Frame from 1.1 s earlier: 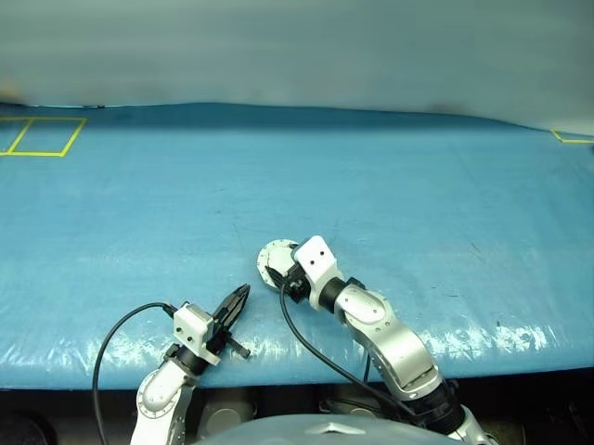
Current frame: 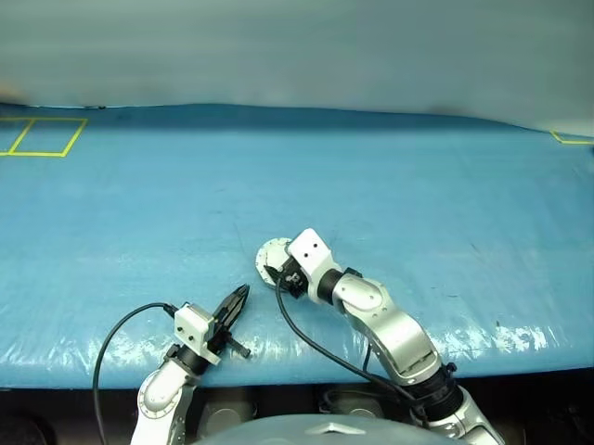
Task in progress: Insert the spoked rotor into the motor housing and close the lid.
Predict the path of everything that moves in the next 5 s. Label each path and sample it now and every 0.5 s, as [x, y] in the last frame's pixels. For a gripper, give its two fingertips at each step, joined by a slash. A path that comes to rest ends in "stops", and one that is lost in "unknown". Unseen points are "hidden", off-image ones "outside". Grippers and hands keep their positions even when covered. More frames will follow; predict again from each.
round silver motor housing: [280, 264] [283, 265] [283, 265] [284, 265] [286, 265] [287, 265] [289, 266] [289, 266] [286, 266] [282, 264] [286, 240]
left gripper: [246, 284]/[250, 286] [250, 268]/[252, 270] [254, 249]/[256, 251] [267, 257]/[268, 260] [270, 254]/[270, 257] [270, 256]/[271, 258] [271, 257]/[272, 260] [271, 257]/[271, 260] [268, 256]/[268, 259] [265, 243]/[264, 250] [257, 226]/[254, 243]
right gripper: [265, 265]/[288, 243] [266, 266]/[289, 243] [266, 267]/[289, 243] [266, 267]/[289, 243] [268, 268]/[292, 244] [288, 268]/[316, 252] [301, 266]/[318, 269] [299, 261]/[307, 279] [298, 261]/[305, 281] [297, 263]/[304, 281] [303, 240]/[308, 259]

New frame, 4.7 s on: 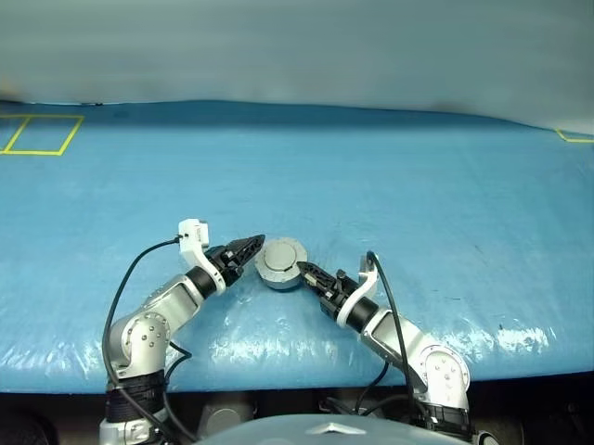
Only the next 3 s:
round silver motor housing: [281, 263] [290, 224] [269, 227] [262, 230] [253, 215] [257, 182] [248, 189]
left gripper: [265, 235]/[262, 244] [251, 221]/[250, 243] [260, 220]/[259, 252] [260, 218]/[258, 251] [253, 202]/[250, 228] [258, 169]/[256, 192] [249, 179]/[246, 199]
right gripper: [297, 262]/[303, 281] [307, 225]/[311, 244] [287, 227]/[292, 247] [282, 230]/[287, 250] [294, 258]/[321, 246] [301, 269]/[336, 248] [298, 274]/[333, 252]

